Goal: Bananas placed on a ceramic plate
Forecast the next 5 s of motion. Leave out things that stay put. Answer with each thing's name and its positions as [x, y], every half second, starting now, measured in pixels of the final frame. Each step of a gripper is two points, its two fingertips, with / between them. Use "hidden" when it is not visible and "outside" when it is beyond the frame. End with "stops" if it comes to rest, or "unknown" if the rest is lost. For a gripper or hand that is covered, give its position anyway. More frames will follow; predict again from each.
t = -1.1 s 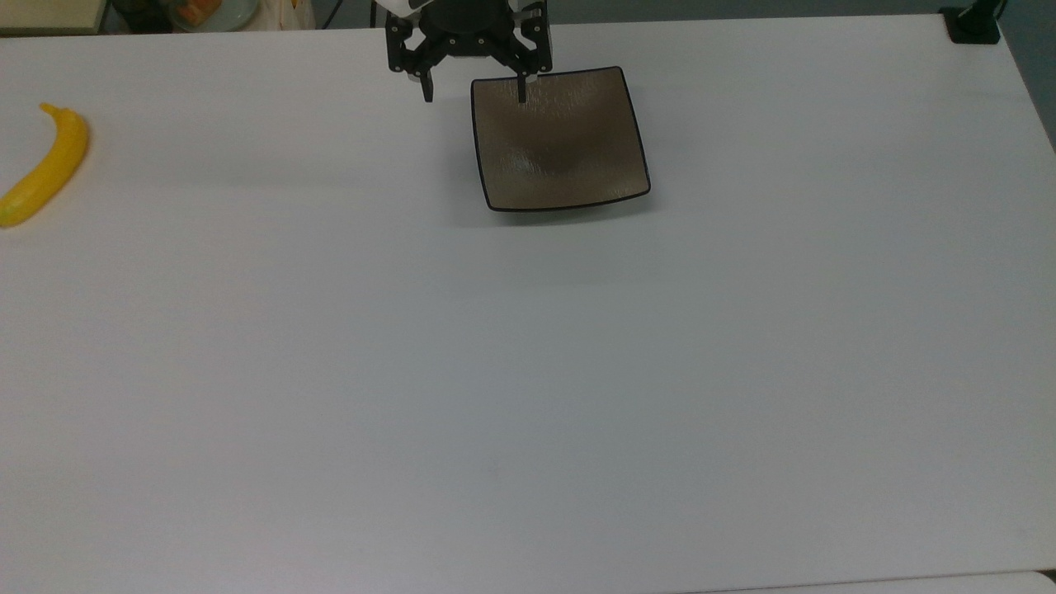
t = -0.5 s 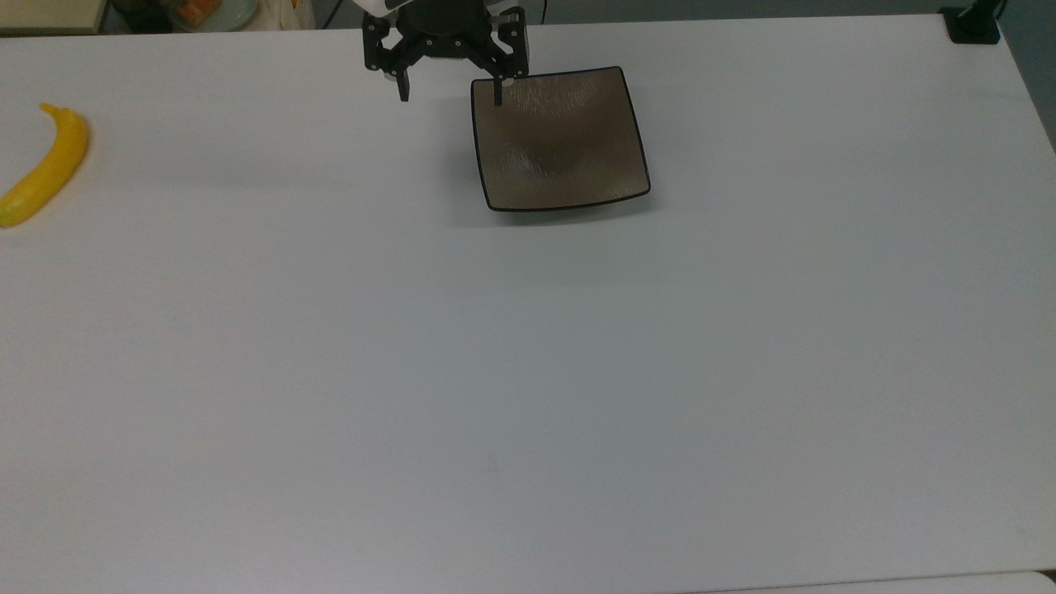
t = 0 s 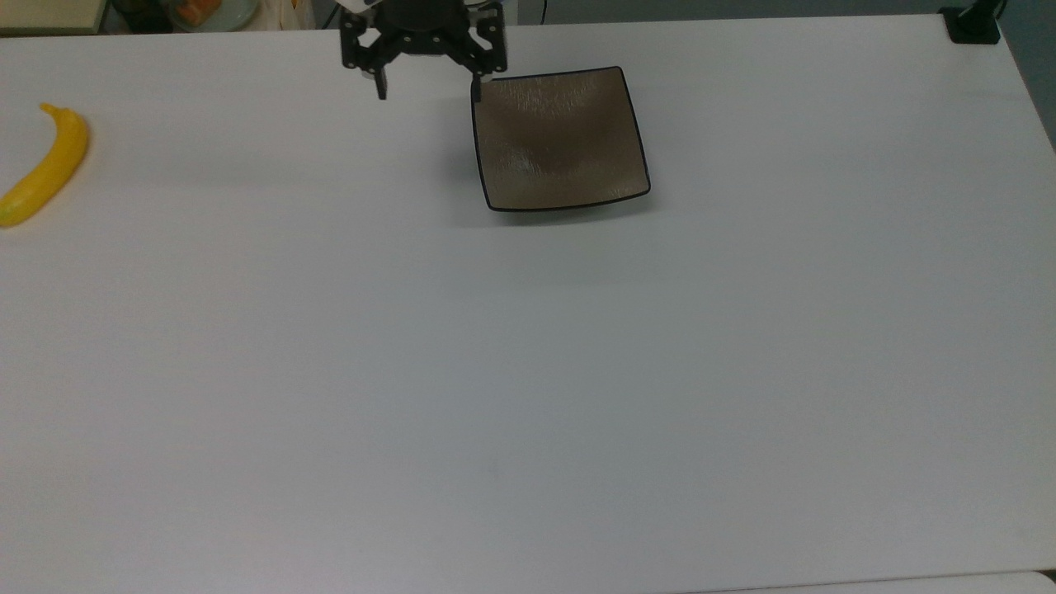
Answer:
yellow banana: [48, 170] [48, 170] [48, 170] [48, 170] [48, 170] [48, 170] [47, 172] [46, 178] [68, 190] [134, 197] [249, 192]
gripper: [386, 90]/[471, 93] [271, 75]/[358, 81] [140, 55]/[228, 69] [54, 75]/[141, 94] outside/[81, 100] [7, 104]/[83, 124] [40, 134]/[111, 149] [62, 146]/[88, 152] [81, 171]/[106, 176] [143, 164]/[168, 166] [261, 163]/[286, 163]

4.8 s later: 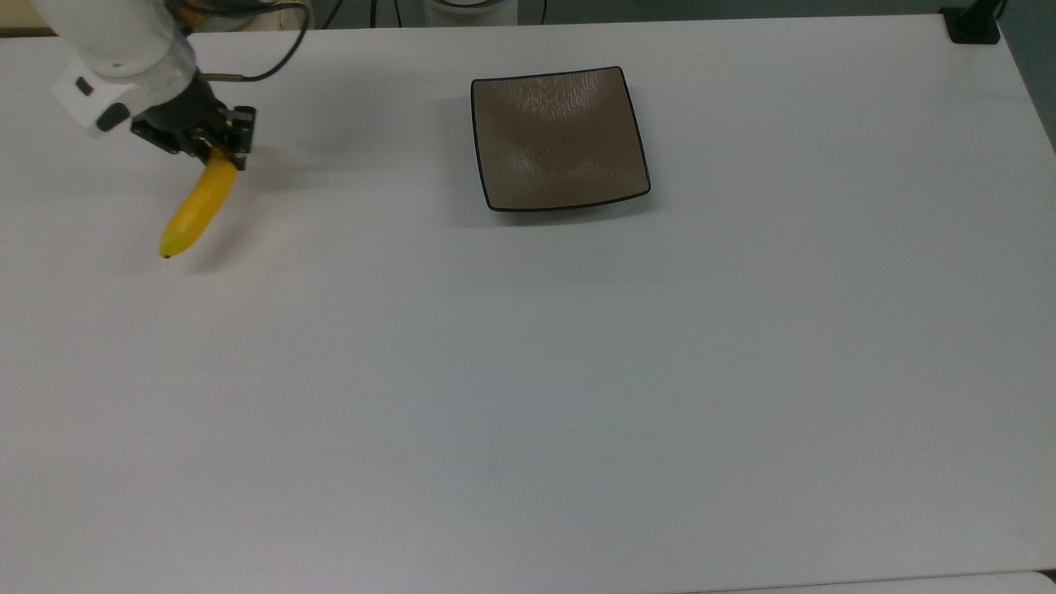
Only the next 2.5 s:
yellow banana: [203, 193] [346, 190] [472, 170] [529, 149] [565, 145] [564, 144]
gripper: [218, 161]/[242, 162] [352, 154]/[377, 152] [471, 138]/[496, 134] [505, 107]/[540, 100] [492, 102]/[565, 86] [496, 110]/[576, 102]

